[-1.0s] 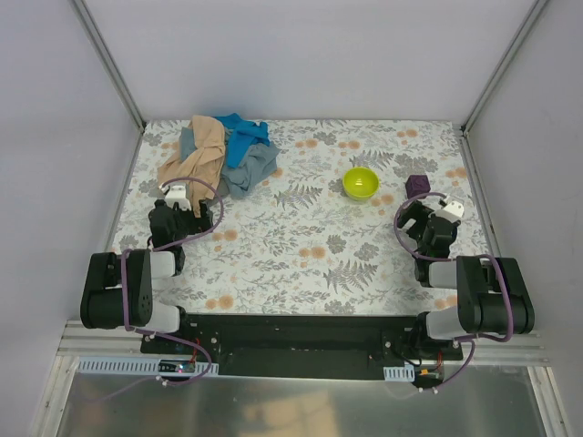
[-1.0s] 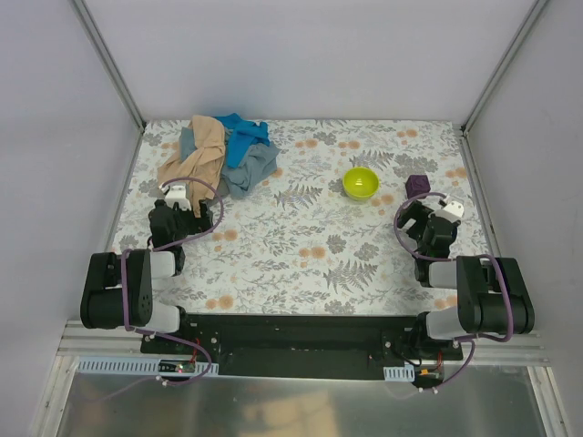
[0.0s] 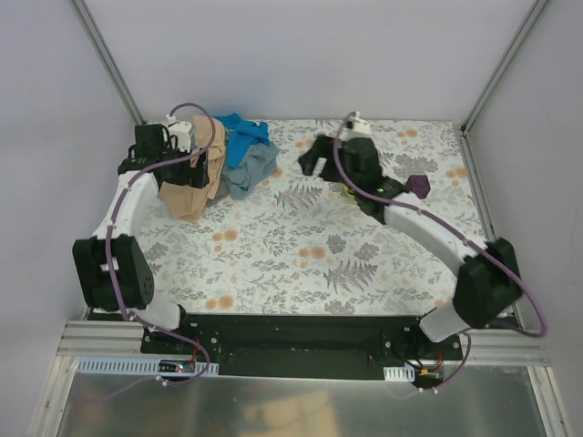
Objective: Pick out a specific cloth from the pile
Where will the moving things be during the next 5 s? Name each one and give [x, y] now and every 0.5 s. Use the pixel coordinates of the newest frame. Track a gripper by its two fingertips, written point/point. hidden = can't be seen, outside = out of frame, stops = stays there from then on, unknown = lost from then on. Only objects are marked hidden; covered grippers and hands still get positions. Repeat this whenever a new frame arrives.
tan cloth: [193, 167] [193, 167] [197, 169] [201, 170] [201, 170] [201, 170] [162, 152] [136, 156] [149, 172] stops
bright blue cloth: [242, 137] [241, 139] [248, 123] [269, 118] [267, 133] stops
gray-blue cloth: [236, 163] [233, 163] [247, 141] [268, 128] [270, 145] [267, 149] stops
left gripper: [205, 154]/[191, 155] [202, 153]/[191, 156] [194, 155]/[187, 158] [189, 156]/[185, 158] [201, 142]/[187, 146] [222, 145]/[215, 147] [148, 111]/[142, 113] [157, 116]/[148, 116] [215, 148]/[201, 144] [228, 165]/[215, 159] [212, 156]/[206, 156]
right gripper: [304, 173]/[322, 178] [247, 173]/[259, 178] [260, 130]/[266, 135] [287, 115]/[291, 119] [280, 146]/[295, 151] [272, 175]/[287, 175] [251, 185]/[268, 185] [250, 193]/[266, 193] [262, 200]/[279, 200] [294, 204]/[310, 204] [319, 206]/[335, 207]

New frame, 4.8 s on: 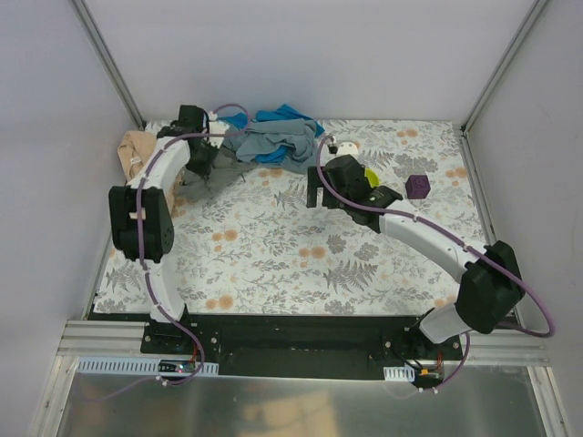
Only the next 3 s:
gray cloth with drawstring: [211, 171] [219, 194] [268, 251] [282, 270] [286, 277] stops
left gripper: [215, 157]/[210, 155] [205, 156]/[199, 157] [258, 227]/[251, 228] [281, 258]/[274, 260] [290, 244]/[275, 252] [229, 187]/[212, 192] [186, 183]/[170, 187]
right gripper: [311, 207]/[327, 207] [339, 205]/[354, 208] [362, 203]/[377, 208] [367, 206]/[382, 213] [367, 209]/[382, 215] [368, 209]/[383, 215] [378, 212]/[393, 218]

